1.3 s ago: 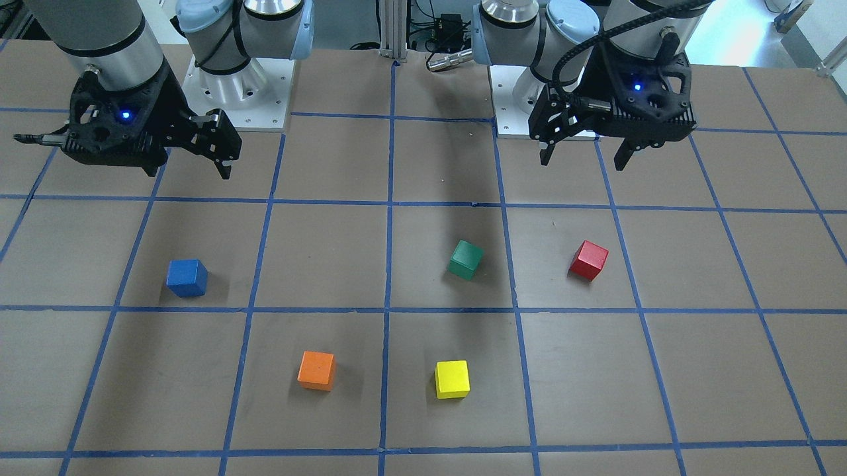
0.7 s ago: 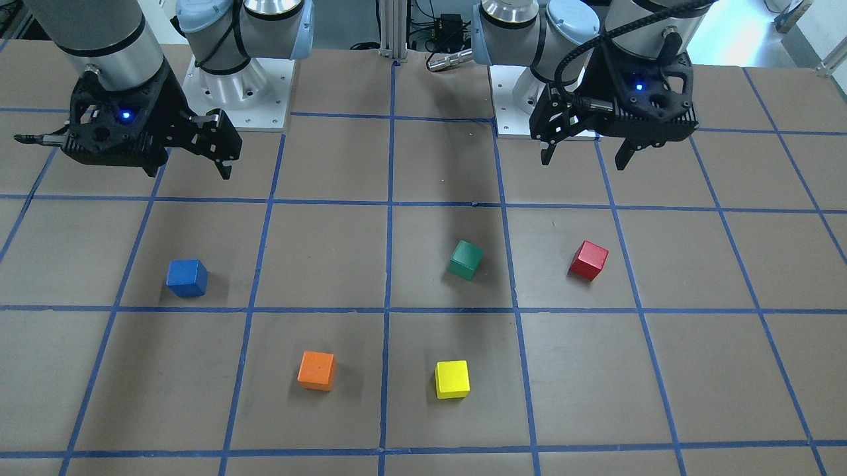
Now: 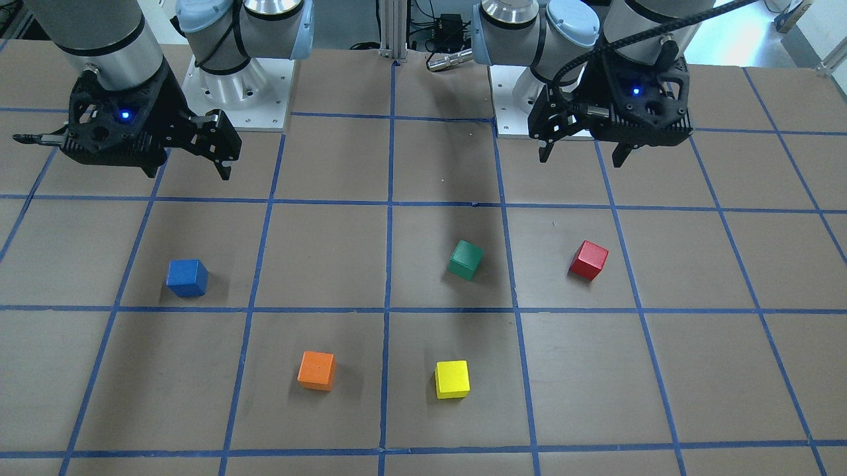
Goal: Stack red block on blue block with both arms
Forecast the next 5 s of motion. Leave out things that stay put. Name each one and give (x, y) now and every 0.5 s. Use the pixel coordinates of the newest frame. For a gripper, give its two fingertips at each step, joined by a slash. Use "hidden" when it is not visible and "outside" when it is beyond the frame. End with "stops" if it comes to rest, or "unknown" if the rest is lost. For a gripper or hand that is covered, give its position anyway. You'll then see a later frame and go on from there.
red block: (589, 260) (589, 260) (589, 260) (589, 260) (589, 260) (589, 260) (589, 260) (589, 260) (578, 269) (558, 280) (478, 290)
robot's left gripper: (613, 162)/(546, 158) (610, 163)/(544, 159) (605, 159)/(542, 154) (617, 197)/(561, 187) (627, 220)/(579, 204) (618, 240)/(575, 225) (617, 255)/(574, 241) (607, 264)/(572, 251) (603, 267)/(578, 259) (571, 279)/(542, 274) (495, 288)/(465, 286)

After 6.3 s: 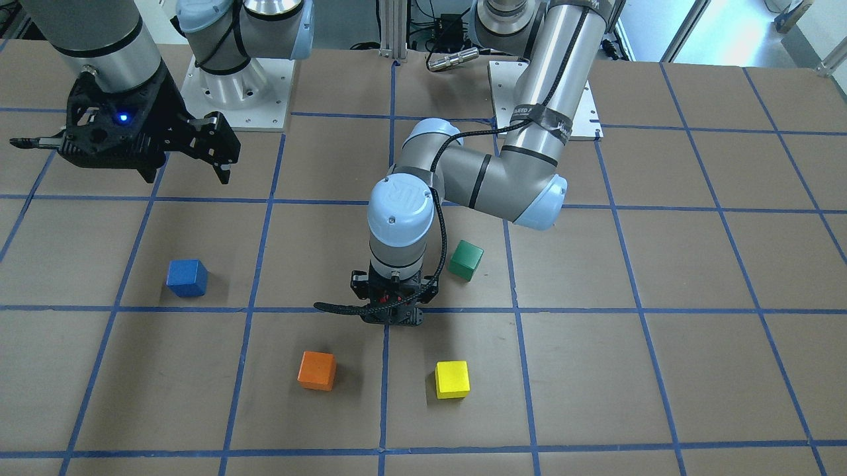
robot's left gripper: (409, 307)/(381, 305) (417, 310)/(369, 306) (492, 299)/(437, 294) (590, 227)/(528, 218) (610, 171)/(545, 163) (614, 181)/(549, 174) stops
robot's right gripper: (225, 177)/(157, 176) (225, 178)/(157, 176) (225, 177)/(157, 176) (231, 187)/(163, 186) (290, 239)/(225, 240) (348, 267)/(289, 269) (397, 287)/(345, 289) (413, 292)/(364, 294) (414, 297)/(367, 299) (410, 303)/(372, 305) (403, 307)/(375, 307)

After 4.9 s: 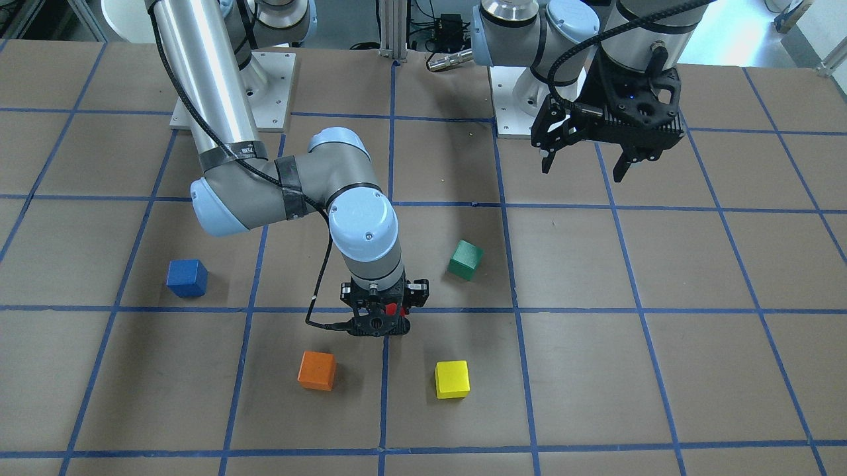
red block: (390, 312) (327, 296) (263, 280) (199, 264) (173, 266) (165, 267) (168, 265) (172, 264) stops
robot's right gripper: (405, 306)/(377, 307) (377, 296)/(345, 295) (277, 266)/(243, 262) (206, 253)/(172, 250) (178, 256)/(146, 257) (182, 259)/(150, 261) (187, 256)/(157, 258) (187, 257)/(157, 261) (188, 258)/(158, 261) (193, 255)/(158, 259) (196, 253)/(144, 258)

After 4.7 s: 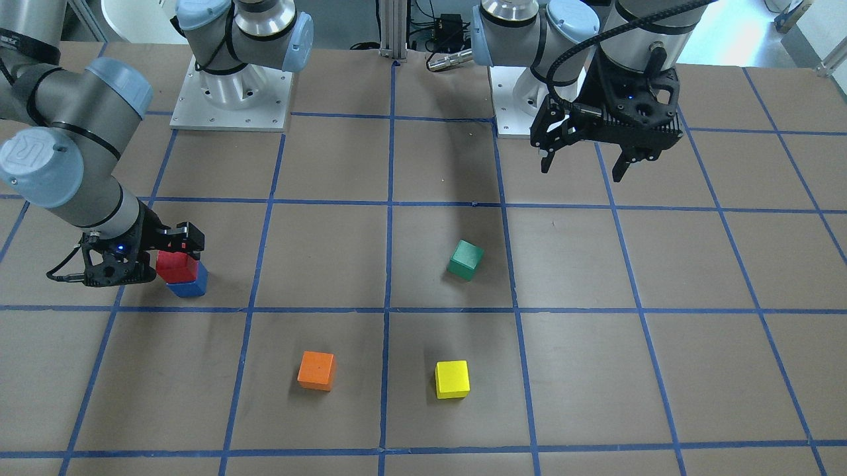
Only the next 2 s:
robot's right gripper: (196, 254)/(152, 259) (187, 251)/(134, 256) (170, 210)/(107, 213) (213, 190)/(145, 192) (231, 176)/(164, 176)

